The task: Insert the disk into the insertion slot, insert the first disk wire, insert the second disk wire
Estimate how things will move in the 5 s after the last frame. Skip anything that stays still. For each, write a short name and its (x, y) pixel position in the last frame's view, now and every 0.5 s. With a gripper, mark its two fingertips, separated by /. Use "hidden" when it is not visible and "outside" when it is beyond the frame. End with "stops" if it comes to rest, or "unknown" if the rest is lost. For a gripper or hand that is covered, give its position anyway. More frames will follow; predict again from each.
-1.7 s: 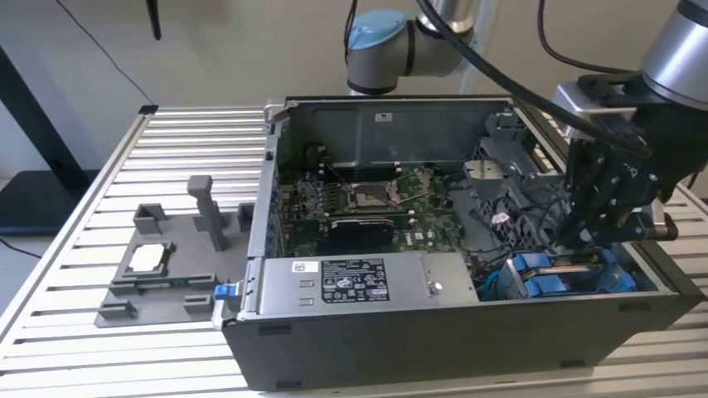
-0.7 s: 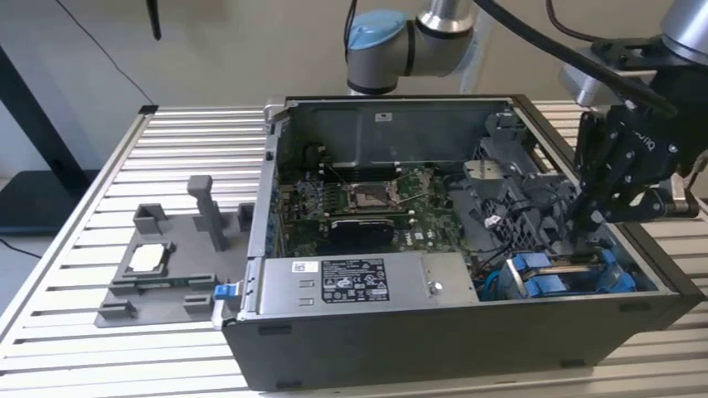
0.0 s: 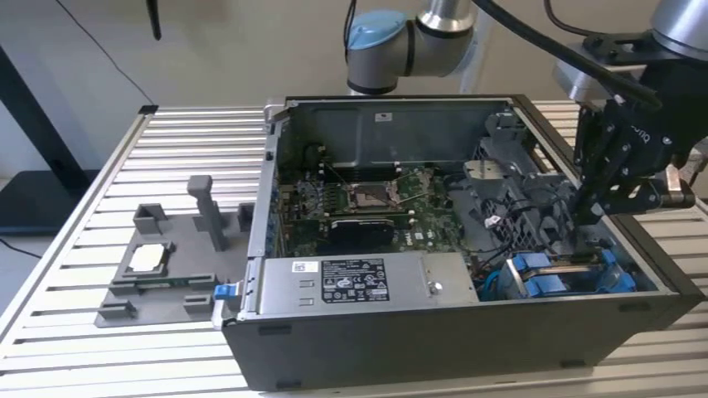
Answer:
gripper: (578, 210)/(584, 220) (577, 210)/(583, 220) (563, 202)/(569, 212) (544, 193)/(549, 202) (529, 195)/(534, 204) (530, 199)/(535, 208) (534, 199)/(540, 209) (532, 205)/(537, 214) (533, 208)/(539, 217) (539, 217)/(541, 221) (544, 224)/(546, 228)

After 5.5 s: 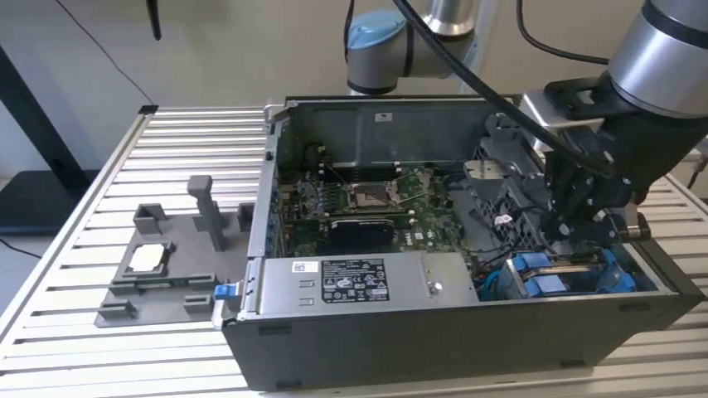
gripper: (551, 229)/(553, 234) (557, 235)/(560, 240) (562, 239)/(565, 244) (561, 243)/(563, 247) (561, 245)/(563, 250) (562, 247)/(564, 251) (562, 248)/(564, 253) (560, 250)/(562, 254) (559, 249)/(562, 257) (559, 244)/(564, 256) (560, 242)/(565, 253)

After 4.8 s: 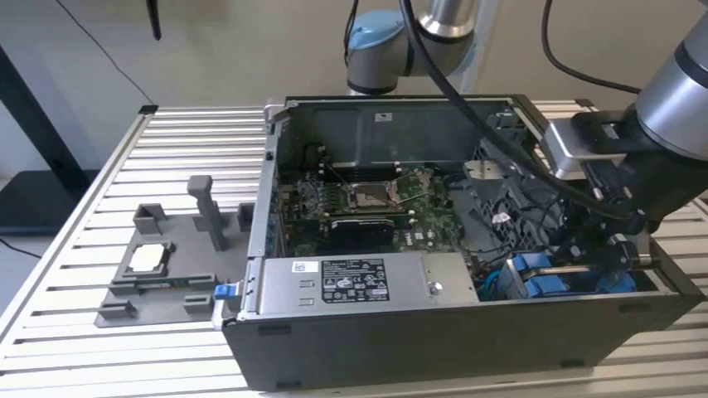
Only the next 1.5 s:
gripper: (560, 243)/(564, 254) (561, 239)/(565, 250) (563, 233)/(567, 245) (565, 228)/(570, 240)

